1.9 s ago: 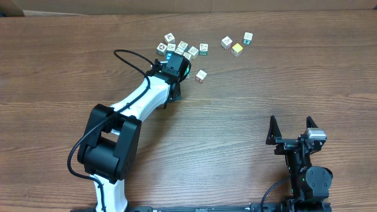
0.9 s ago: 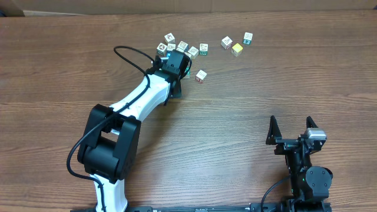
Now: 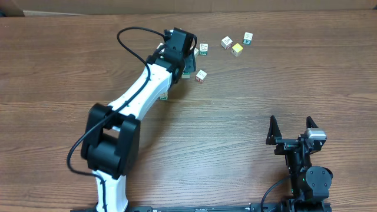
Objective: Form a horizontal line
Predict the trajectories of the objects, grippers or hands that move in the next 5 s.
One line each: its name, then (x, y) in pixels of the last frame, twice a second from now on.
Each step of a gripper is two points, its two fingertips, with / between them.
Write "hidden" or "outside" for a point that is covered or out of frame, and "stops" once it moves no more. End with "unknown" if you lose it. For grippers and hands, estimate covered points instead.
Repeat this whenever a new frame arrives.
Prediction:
robot's left gripper: (172, 63)/(188, 60) (175, 69)/(190, 67) (178, 70)/(191, 68) (179, 70)/(190, 68) (179, 70)/(190, 70) (179, 71)/(189, 71) (180, 72)/(188, 72) (180, 70)/(186, 70) (179, 74)/(184, 74) (174, 80)/(179, 79) (174, 88)/(178, 87)

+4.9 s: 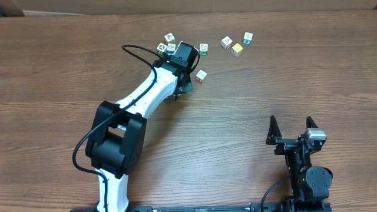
robot's left gripper: (173, 88)/(177, 87) (174, 89)/(179, 88) (174, 88)/(179, 88) (171, 90)/(180, 88) (172, 87)/(182, 86) (178, 82)/(182, 81) (186, 83)/(186, 83) (186, 86)/(187, 86) (186, 86)/(186, 86) (185, 88)/(185, 88) (183, 88)/(183, 88)

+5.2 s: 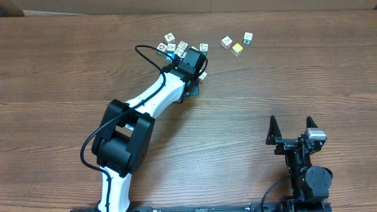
wooden block with green side: hidden hidden hidden hidden (163, 94) (163, 94) (163, 94) (164, 94) (167, 94) (172, 95) (172, 95)
robot's left gripper: (183, 88)/(183, 88) (181, 91)/(181, 91) (182, 90)/(182, 90) (176, 81)/(176, 81) (151, 80)/(151, 80) (153, 87)/(153, 87) (154, 90)/(154, 90) (155, 92)/(155, 92) (160, 93)/(161, 93) (163, 94)/(163, 94) (161, 90)/(161, 90)

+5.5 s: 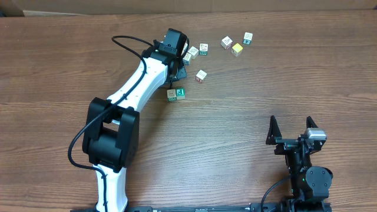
robot's left gripper: (171, 74)/(171, 74) (176, 78)/(176, 78) (177, 83)/(177, 83) (178, 85)/(178, 85) stops

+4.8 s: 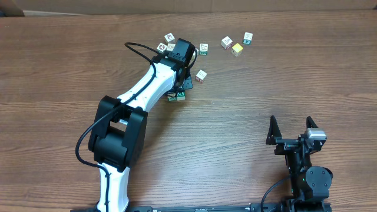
robot's left gripper: (178, 87)/(178, 87) (179, 88)/(179, 88) (178, 89)/(178, 89) (178, 83)/(178, 83) (172, 79)/(172, 79) (169, 83)/(169, 83) (169, 87)/(169, 87) (170, 87)/(170, 87) (170, 89)/(170, 89) (170, 89)/(170, 89) (173, 73)/(173, 73)

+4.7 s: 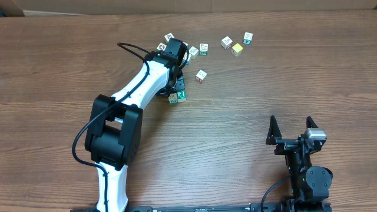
robot's left gripper: (170, 89)/(170, 89) (176, 73)/(176, 73) (182, 80)/(182, 80) (180, 82)/(183, 82) (162, 82)/(188, 78) (166, 94)/(192, 91) (166, 96)/(189, 93) (165, 97)/(187, 94) (167, 97)/(185, 94) stops

